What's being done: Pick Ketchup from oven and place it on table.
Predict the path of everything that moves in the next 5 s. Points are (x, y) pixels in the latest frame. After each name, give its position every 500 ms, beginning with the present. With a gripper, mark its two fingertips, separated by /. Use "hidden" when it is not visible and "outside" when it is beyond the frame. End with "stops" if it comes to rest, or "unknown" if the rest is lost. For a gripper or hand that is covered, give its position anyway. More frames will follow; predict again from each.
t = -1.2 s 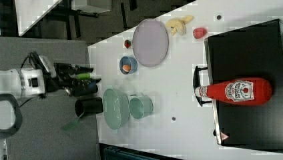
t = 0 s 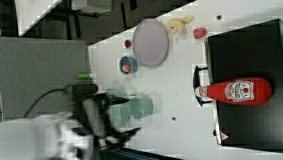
red plush ketchup bottle: (237, 91) (237, 91) (238, 93) (240, 95) (240, 95) (238, 87) (200, 82) (136, 80) (88, 79) (130, 91) (162, 99)
black robot gripper: (130, 100)/(141, 128) (175, 87)/(184, 118) (216, 81)/(222, 113) (235, 82)/(237, 113) (240, 81)/(241, 110) (236, 73)/(239, 101) (199, 69)/(204, 93) (136, 69)/(144, 86) (90, 71)/(100, 81) (130, 83)/(139, 94) (161, 92)/(169, 103)

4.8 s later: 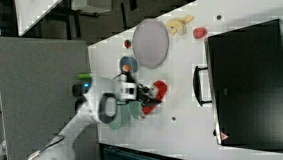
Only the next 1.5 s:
red plush ketchup bottle: (154, 98) (164, 98) (166, 97) (168, 96)
black robot gripper: (154, 91)/(162, 102) (150, 88)/(159, 100) (127, 80)/(137, 94) (111, 74)/(122, 90)

